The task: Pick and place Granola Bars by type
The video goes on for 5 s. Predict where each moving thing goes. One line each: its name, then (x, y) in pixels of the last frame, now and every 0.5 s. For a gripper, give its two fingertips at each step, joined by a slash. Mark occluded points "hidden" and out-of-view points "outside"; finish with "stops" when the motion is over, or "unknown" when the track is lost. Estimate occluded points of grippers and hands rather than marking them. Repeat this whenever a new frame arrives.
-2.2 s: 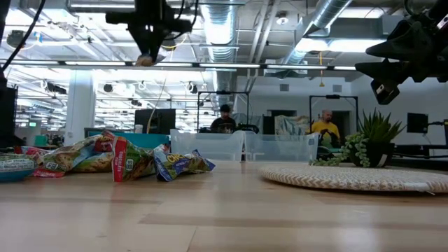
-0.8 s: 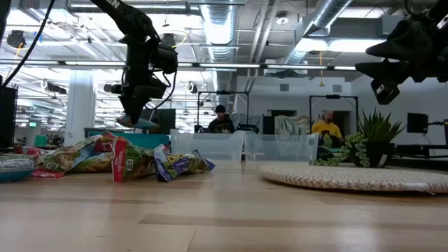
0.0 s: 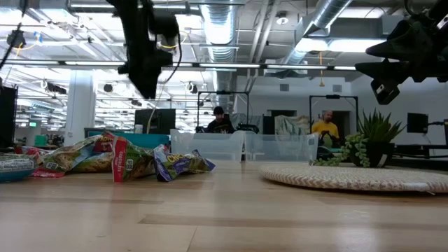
teal granola bar with red end: (13, 167) (13, 167) (13, 167) (13, 167) (13, 167) (13, 167) (13, 167) (17, 160) (36, 135) (157, 70) (184, 77)
robot's left gripper: (148, 100)/(153, 100) (150, 57)/(157, 49) (78, 38)/(85, 22) outside outside outside outside outside (4, 130)/(4, 130) (171, 61)/(171, 61) (208, 73)/(208, 73)

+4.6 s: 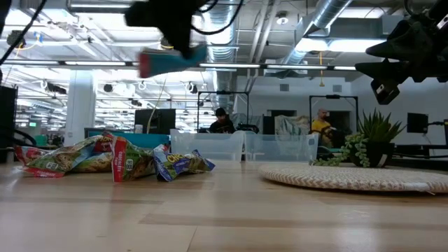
teal granola bar with red end: (173, 61) (186, 80) (199, 99) (207, 145) (206, 154) (206, 154) (206, 154) (206, 154) (206, 154) hidden hidden
robot's left gripper: (184, 60)/(184, 60) (208, 76)/(208, 76) (204, 96)/(204, 96) (201, 109)/(206, 109) (206, 86)/(210, 85) (167, 54)/(172, 51) (137, 56)/(148, 52) (134, 122)/(156, 119) (137, 157)/(162, 154) (143, 174)/(168, 172) (149, 172)/(164, 171)

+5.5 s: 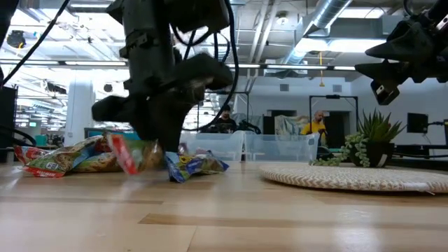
green and red granola bar: (141, 154) (161, 132) (180, 110) (199, 88) hidden hidden hidden hidden hidden hidden hidden
robot's left gripper: (164, 165)/(170, 164) (200, 95)/(204, 92) (215, 81)/(218, 79) (205, 87)/(207, 87) (204, 115)/(205, 116) (205, 108)/(207, 108) (196, 76)/(200, 73) (162, 65)/(173, 58) (94, 69)/(113, 64) (72, 122)/(97, 119) (78, 137)/(102, 138)

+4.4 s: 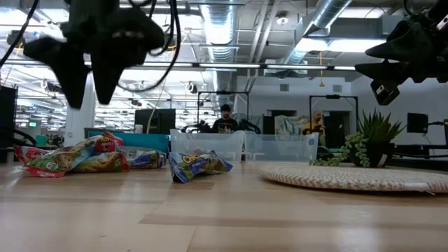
green and red granola bar: (73, 155) (73, 155) (73, 156) (73, 156) (83, 148) (115, 125) (154, 99) (188, 81) (194, 93) (197, 104) (202, 112)
robot's left gripper: (76, 109)/(101, 105) (77, 137)/(101, 137) (77, 143)/(100, 146) (83, 149)/(96, 150) (89, 149)/(93, 150) (103, 142)/(107, 142) (155, 98)/(158, 97) (197, 72)/(199, 71) (197, 90)/(198, 89) (205, 103)/(206, 104) (205, 103)/(205, 104)

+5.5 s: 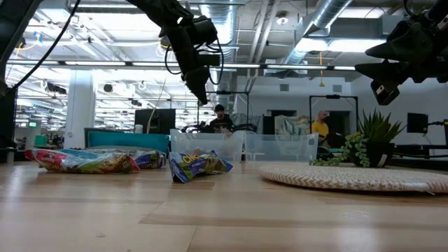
green and red granola bar: (220, 139) (218, 150) stops
light blue and red granola bar: (83, 162) (83, 162) (83, 162) (83, 162) (83, 162) (83, 162) (83, 162) (83, 162) (85, 160) (93, 154) (141, 119)
robot's left gripper: (205, 103)/(206, 104) (204, 100)/(207, 100) (184, 73)/(186, 68) (142, 53)/(141, 45) (96, 87)/(87, 79) (102, 139)/(93, 138) (99, 150)/(86, 148) (95, 158)/(79, 157) (88, 164)/(78, 163) (91, 158)/(89, 157) (181, 100)/(182, 98)

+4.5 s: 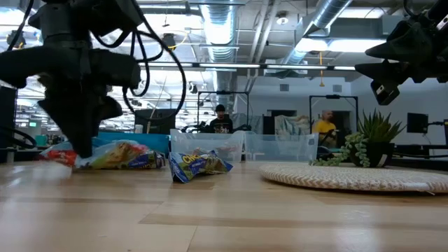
light blue and red granola bar: (93, 154) (141, 119) (189, 83) (210, 116) (212, 148) stops
robot's left gripper: (91, 158)/(89, 157) (181, 100)/(182, 98) (214, 62)/(216, 60) (207, 98)/(210, 97) (208, 109)/(212, 107) (205, 100)/(209, 97) (178, 84)/(182, 81) (123, 112)/(125, 108) (115, 134)/(116, 129) (121, 156)/(122, 155) (116, 167)/(115, 168)

